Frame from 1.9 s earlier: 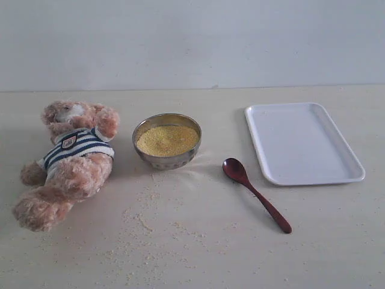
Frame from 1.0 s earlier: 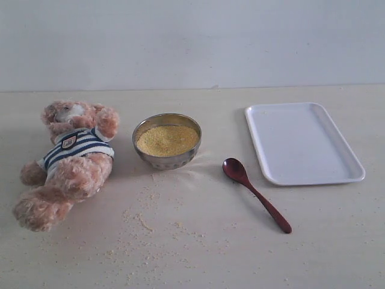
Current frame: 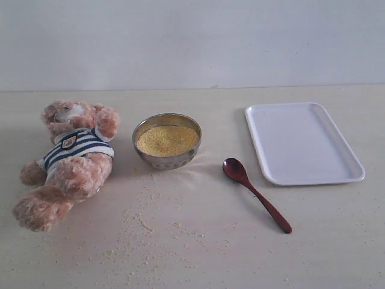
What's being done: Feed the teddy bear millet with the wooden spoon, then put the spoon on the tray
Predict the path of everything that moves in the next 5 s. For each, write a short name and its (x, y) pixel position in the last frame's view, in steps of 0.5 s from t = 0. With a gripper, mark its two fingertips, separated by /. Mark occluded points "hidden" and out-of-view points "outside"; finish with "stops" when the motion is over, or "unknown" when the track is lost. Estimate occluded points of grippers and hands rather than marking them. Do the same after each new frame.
teddy bear in striped shirt: (71, 161) (71, 161) (90, 150) (101, 140) (93, 141) (80, 166) (70, 200) (68, 212) stops
left gripper: outside (64, 152)/(58, 132) (87, 155)/(77, 137) (102, 147)/(92, 131) (92, 150)/(86, 131) (76, 174)/(71, 158) (63, 213)/(57, 201) (58, 229)/(53, 217) stops
right gripper: outside outside outside outside outside outside outside outside outside (311, 199)/(310, 179) (270, 213)/(277, 190)

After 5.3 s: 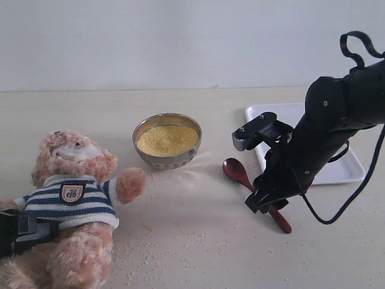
dark red wooden spoon: (254, 191) (254, 191) (254, 183) (245, 150) (234, 106) (227, 109) (195, 123) (194, 132) (188, 135) (183, 130) (195, 132)
right gripper: (261, 211)/(277, 197) (266, 214)/(275, 208) (267, 202)/(275, 196) (260, 165)/(265, 158) (249, 117)/(253, 109) (239, 115)/(241, 107) (205, 126)/(205, 117) (204, 134)/(203, 126) (198, 137)/(196, 128) (194, 131)/(192, 122) (205, 134)/(204, 125)

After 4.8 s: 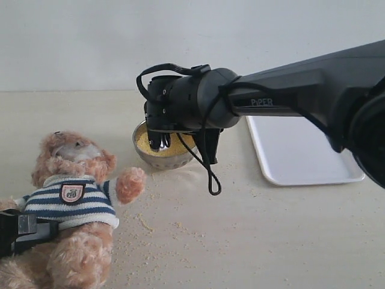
dark red wooden spoon: (189, 129) (201, 135) (205, 136) (214, 134) (178, 133) (142, 131) (119, 140) (100, 147) hidden hidden hidden
right gripper: (200, 129)/(198, 121) (210, 138)/(210, 130) (214, 140)/(214, 131) (224, 138)/(224, 129) (192, 138)/(192, 129) (159, 138)/(160, 129) (136, 146)/(137, 137) (118, 150)/(118, 140) (108, 144)/(108, 135) (109, 152)/(109, 142) (115, 165)/(115, 155)

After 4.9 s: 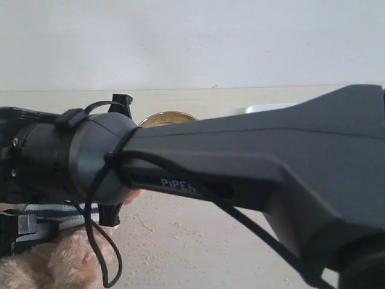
dark red wooden spoon: hidden hidden hidden (206, 109) (180, 110) (158, 105) (157, 109) (157, 113) (156, 117) stops
right gripper: (114, 167)/(114, 158) (116, 155)/(117, 146) (155, 139)/(156, 130) (218, 119)/(221, 111) (192, 126)/(197, 119) (168, 126)/(175, 122) (167, 130)/(174, 125) (166, 134)/(173, 129) (165, 137)/(172, 133) stops

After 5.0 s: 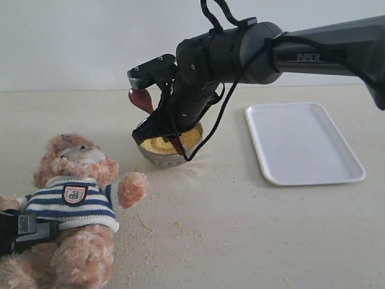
dark red wooden spoon: (156, 119) (198, 95) hidden hidden hidden hidden (182, 143) (182, 131) (188, 122) (174, 114) (141, 118)
right gripper: (165, 137)/(172, 132) (211, 104)/(214, 97) (195, 123)/(195, 115) (186, 136)/(185, 128) (188, 141)/(187, 132) (190, 145)/(190, 137) (191, 148)/(191, 140) (194, 139)/(196, 131) (199, 129)/(202, 122) (187, 124)/(190, 117) (158, 129)/(162, 122)

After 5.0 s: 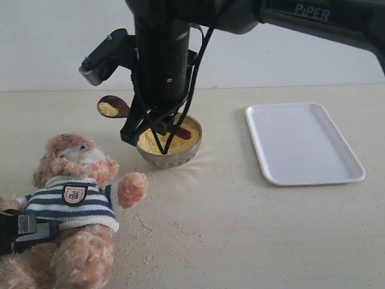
dark red wooden spoon: (141, 118) (134, 138) (118, 150) (110, 154) hidden hidden hidden hidden hidden (179, 104) (201, 108)
right gripper: (158, 129)/(162, 122) (153, 149)/(157, 141) (140, 160)/(143, 152) (129, 162)/(131, 153) (119, 161)/(120, 152) (107, 159)/(108, 150) (104, 153)/(104, 143) (105, 158)/(105, 148) (117, 145)/(117, 135) (172, 121)/(174, 113) (214, 117)/(217, 110)

